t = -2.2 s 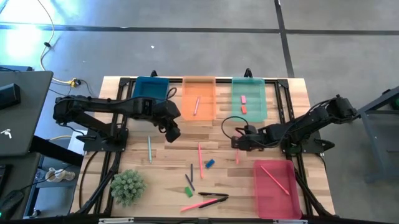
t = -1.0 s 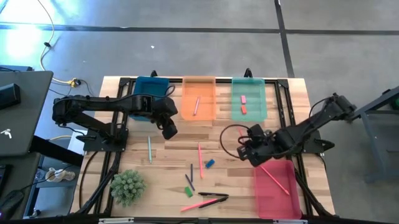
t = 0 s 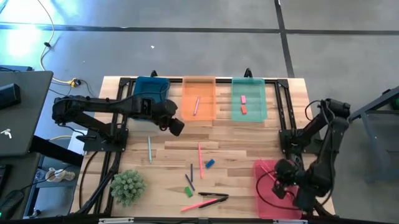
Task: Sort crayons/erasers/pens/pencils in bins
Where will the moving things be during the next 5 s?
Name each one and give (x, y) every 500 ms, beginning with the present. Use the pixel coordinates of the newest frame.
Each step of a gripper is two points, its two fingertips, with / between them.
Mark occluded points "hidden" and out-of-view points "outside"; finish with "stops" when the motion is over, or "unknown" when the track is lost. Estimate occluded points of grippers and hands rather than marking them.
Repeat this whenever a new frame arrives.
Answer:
pink pencil: (274, 175) (274, 181) (274, 183) (272, 184) stops
robot's left gripper: (177, 124)/(180, 126) (178, 127)/(181, 130) (178, 128)/(181, 130) (178, 128)/(181, 131) (178, 127)/(181, 130) (173, 126)/(176, 129) (166, 124)/(169, 131) (177, 128)/(177, 135) (192, 138)/(189, 146) (195, 147)/(191, 154) (193, 160)/(188, 166)
robot's right gripper: (275, 175)/(275, 175) (277, 184)/(277, 184) (275, 186)/(275, 186) (273, 187)/(275, 185) (272, 187)/(274, 185) (266, 180)/(269, 178) (249, 156)/(252, 154) (241, 142)/(245, 141) (240, 136)/(243, 134) (243, 130)/(246, 130) (245, 125)/(249, 125)

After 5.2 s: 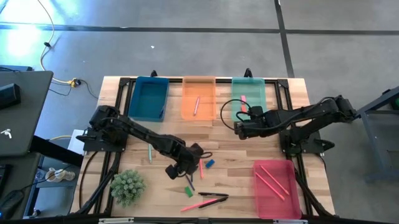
dark blue crayon: (191, 172) (191, 172) (191, 172) (192, 173) (192, 172) (193, 171) (190, 169) (190, 166) hidden (177, 108) hidden
robot's left gripper: (194, 164)/(188, 170) (195, 167)/(189, 171) (193, 167)/(188, 170) (190, 166)/(188, 168) (189, 165)/(187, 167) (188, 167)/(188, 168) (186, 166)/(186, 166) (185, 164)/(185, 164) (187, 137)/(187, 138) (172, 107)/(172, 108) (159, 102)/(159, 102)

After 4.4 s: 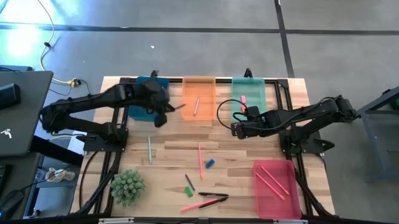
dark blue crayon: (177, 108) hidden hidden hidden hidden (161, 109) stops
robot's left gripper: (174, 110)/(174, 110) (160, 103)/(161, 103) (152, 102)/(152, 102) (150, 105)/(151, 105) (151, 108)/(151, 108) (150, 105)/(154, 106) (153, 94)/(158, 97) (154, 96)/(158, 100) (154, 114)/(157, 118) (152, 122)/(155, 127) (151, 126)/(153, 132)
robot's right gripper: (240, 125)/(244, 125) (241, 120)/(244, 119) (244, 107)/(247, 106) (240, 97)/(243, 96) (238, 93)/(241, 92) (236, 92)/(238, 91) (229, 97)/(231, 95) (217, 106)/(219, 103) (216, 113)/(218, 110) (215, 141)/(215, 137) (212, 159)/(211, 152)

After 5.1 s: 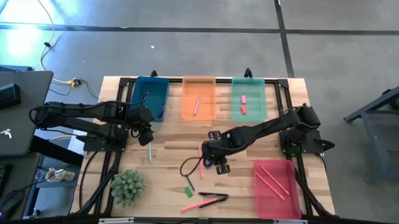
robot's right gripper: (212, 161)/(211, 153) (213, 165)/(209, 158) (212, 167)/(208, 160) (212, 168)/(209, 161) (212, 167)/(211, 164) (212, 167)/(211, 165) (213, 167)/(212, 164) (212, 166)/(211, 163) (211, 164)/(211, 162) (212, 149)/(212, 147) (215, 119)/(216, 117)

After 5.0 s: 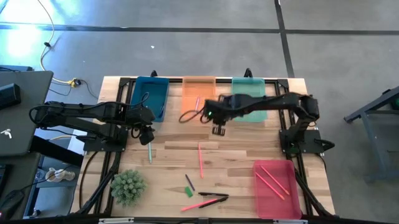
robot's left gripper: (152, 125)/(154, 130) (157, 123)/(160, 128) (159, 121)/(162, 125) (160, 130)/(164, 132) (153, 140)/(159, 142) (148, 144)/(154, 145) (145, 150)/(152, 150) (147, 155)/(153, 154) (147, 157)/(153, 157) (150, 158)/(153, 158) (152, 158)/(153, 158)
robot's right gripper: (215, 119)/(216, 117) (239, 106)/(240, 104) (246, 106)/(247, 105) (246, 107)/(247, 105) (244, 106)/(247, 103) (240, 94)/(244, 90) (240, 91)/(244, 87) stops

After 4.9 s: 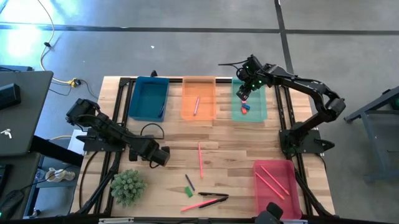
light blue pen: hidden hidden hidden (190, 84) (192, 87) (195, 92) (195, 96) (195, 101) stops
robot's left gripper: (152, 158)/(152, 158) (161, 153)/(162, 153) (181, 131)/(181, 131) (190, 98)/(190, 98) (194, 95)/(195, 95) (192, 101)/(193, 102) (191, 102)/(192, 103) (190, 102)/(193, 103) (186, 92)/(189, 93) (173, 116)/(175, 119) (165, 124)/(166, 128)
robot's right gripper: (240, 91)/(244, 86) (240, 91)/(244, 86) (241, 91)/(245, 86) (241, 90)/(245, 86) (235, 92)/(239, 88) (233, 91)/(238, 88) (234, 91)/(238, 88) (233, 92)/(238, 88) (226, 102)/(230, 97) (215, 108)/(219, 104) (207, 114)/(213, 111)

